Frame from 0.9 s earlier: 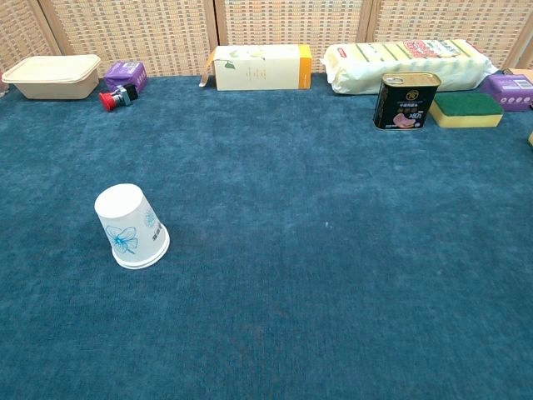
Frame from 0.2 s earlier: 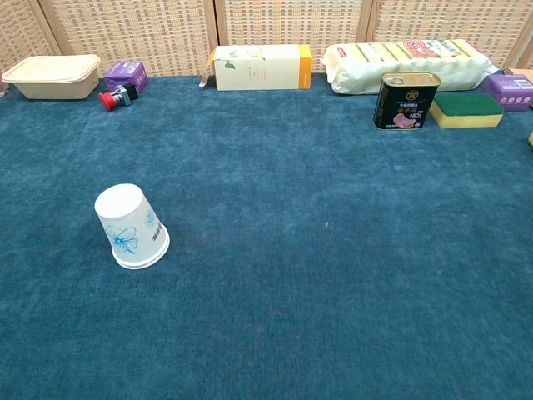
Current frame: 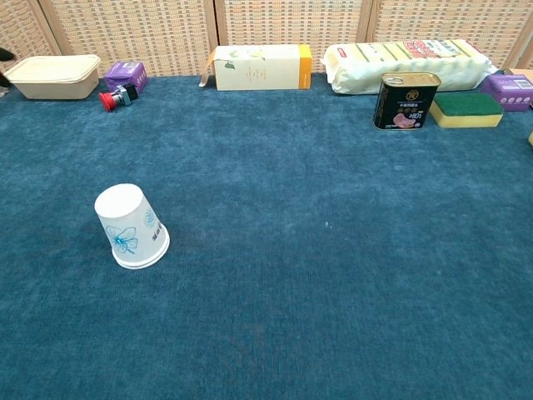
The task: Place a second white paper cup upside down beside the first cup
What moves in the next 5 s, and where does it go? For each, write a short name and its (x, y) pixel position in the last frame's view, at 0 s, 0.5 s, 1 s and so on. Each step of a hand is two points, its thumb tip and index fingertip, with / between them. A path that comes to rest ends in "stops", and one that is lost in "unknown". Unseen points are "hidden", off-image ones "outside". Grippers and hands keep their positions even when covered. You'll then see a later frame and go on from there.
white paper cup with blue flowers: (132, 225) (132, 225) (132, 225) (132, 225) (131, 220) (116, 186) (88, 144) (69, 180) (68, 203) (81, 207) (89, 213)
silver and black robot hand: (0, 162)/(10, 85) (50, 203)/(117, 129) (107, 230)/(168, 159) (113, 228)/(157, 183) (112, 220)/(146, 188) (92, 182)/(126, 150) (60, 137)/(97, 103) (43, 175)/(78, 143) (45, 199)/(78, 168) (62, 206)/(93, 175) (67, 210)/(112, 149)

